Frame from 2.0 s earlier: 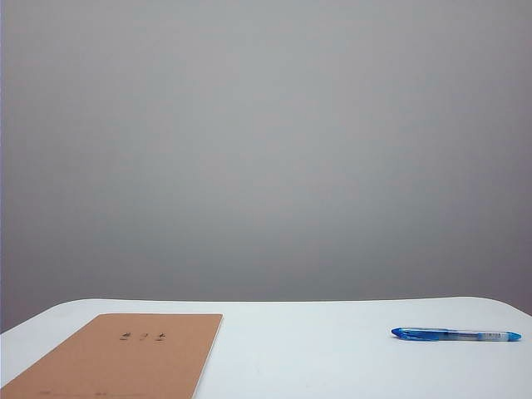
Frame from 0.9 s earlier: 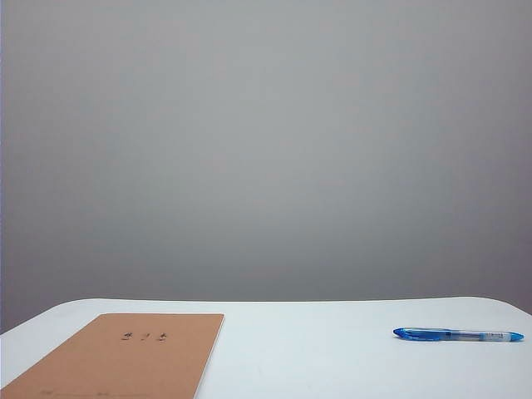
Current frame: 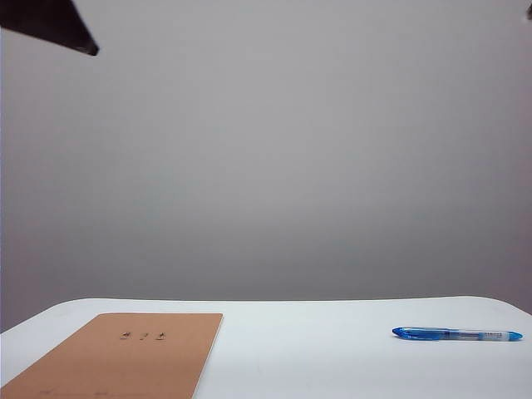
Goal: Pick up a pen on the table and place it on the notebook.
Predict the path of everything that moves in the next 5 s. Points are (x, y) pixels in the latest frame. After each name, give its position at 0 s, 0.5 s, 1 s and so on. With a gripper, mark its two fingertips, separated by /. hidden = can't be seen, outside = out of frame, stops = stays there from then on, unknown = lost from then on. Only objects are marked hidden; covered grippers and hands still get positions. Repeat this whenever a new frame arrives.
blue pen: (456, 334) (456, 334) (456, 334) (456, 334) (456, 334) (454, 331) (445, 328) (288, 260) (155, 276) (149, 335) (144, 348)
robot's left gripper: (90, 50)/(91, 50) (125, 72)/(126, 72) (172, 128)/(173, 128) (207, 151)/(208, 151) (209, 146)/(210, 146) (210, 145)/(210, 145) (211, 152)/(212, 151) (132, 101)/(133, 101) outside outside outside
robot's right gripper: (518, 12)/(519, 12) (468, 126)/(468, 126) (431, 233)/(431, 233) (444, 318)/(441, 304) (461, 320)/(454, 304) (464, 340)/(456, 325) (448, 335)/(448, 334) (281, 262)/(282, 262) (134, 287)/(137, 287) (134, 341)/(136, 340) (110, 354)/(143, 347)

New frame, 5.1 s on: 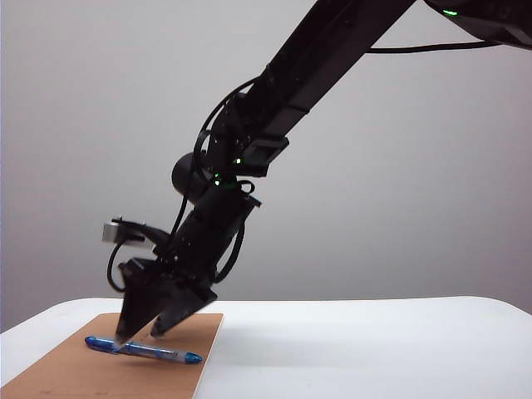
robot's left gripper: outside outside outside outside (5, 48)/(6, 48) outside outside outside outside outside outside
robot's right gripper: (106, 347)/(145, 341) (133, 231)/(172, 238) outside outside outside outside outside outside outside outside outside

